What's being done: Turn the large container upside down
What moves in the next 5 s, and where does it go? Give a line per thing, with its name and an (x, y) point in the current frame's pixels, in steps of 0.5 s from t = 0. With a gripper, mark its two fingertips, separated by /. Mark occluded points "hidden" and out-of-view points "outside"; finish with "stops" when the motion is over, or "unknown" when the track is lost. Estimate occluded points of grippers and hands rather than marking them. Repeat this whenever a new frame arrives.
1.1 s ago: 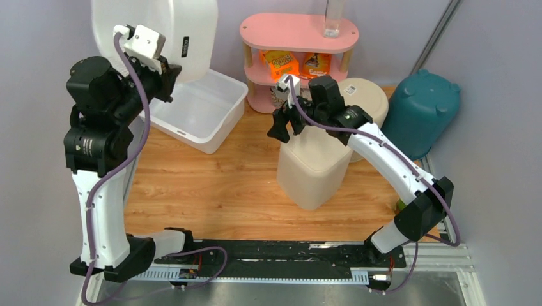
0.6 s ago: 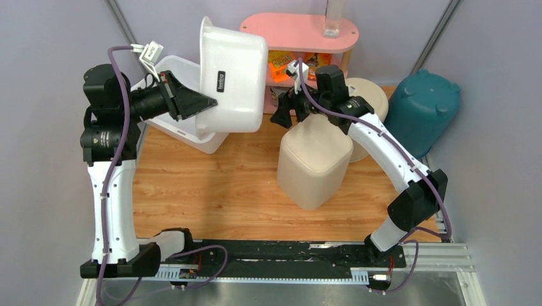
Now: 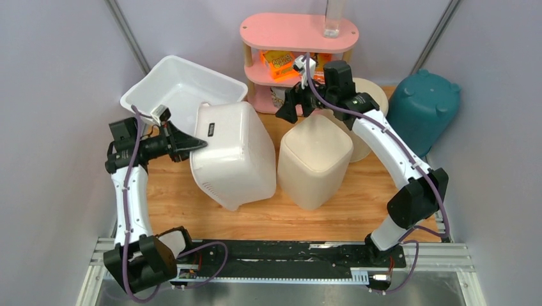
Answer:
white perforated basket: (234, 156) (254, 164) (259, 179) (258, 183) stops
large white plastic tub: (185, 103) (185, 103) (185, 103) (185, 103) (185, 103) (185, 103) (185, 103) (181, 100) (165, 89) (168, 97) (161, 91)
cream square bin: (314, 162) (345, 172) (350, 173) stops
robot's left gripper: (208, 145)/(208, 144) (215, 180)/(214, 162) (191, 189)/(206, 173) (187, 177)/(207, 167) (179, 130)/(203, 130) (194, 128)/(216, 132) (211, 118)/(227, 126) (224, 124)/(225, 125) (205, 111)/(208, 112) (205, 147)/(208, 149) (200, 146)/(202, 149)
robot's right gripper: (277, 114)/(290, 101) (270, 115)/(281, 102) (266, 116)/(276, 103) (272, 117)/(281, 99) (245, 141)/(255, 126) (256, 152)/(266, 137) (268, 166)/(278, 149) (269, 161)/(278, 142) (255, 111)/(269, 98) (236, 86)/(243, 76) (219, 104)/(227, 97)

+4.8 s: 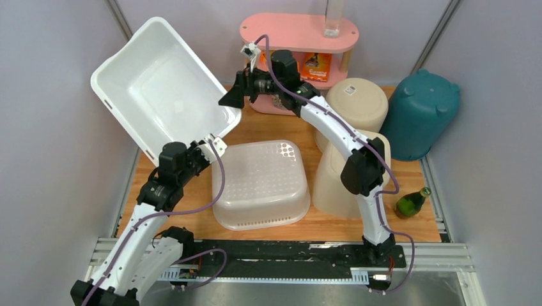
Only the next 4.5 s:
white perforated basket: (261, 184) (261, 184) (261, 184) (265, 187) (268, 190) (271, 194) stops
large white plastic tub: (164, 91) (158, 91) (168, 94) (205, 101) (202, 107) (199, 113) (200, 124) (203, 131) stops
robot's left gripper: (202, 148)/(205, 150) (197, 144)/(200, 148) (182, 124)/(204, 143) (168, 129)/(198, 141) (158, 92)/(182, 83) (168, 117)/(186, 102) (167, 120)/(186, 106) (169, 129)/(188, 115) (169, 126)/(192, 118) (155, 109)/(183, 112)
robot's right gripper: (220, 101)/(229, 93) (220, 96)/(221, 95) (215, 78)/(217, 77) (222, 79)/(224, 77) (204, 113)/(205, 111) (194, 148)/(197, 135) (197, 177)/(199, 157) (213, 145)/(219, 128) (220, 113)/(235, 88) (287, 75)/(319, 62)

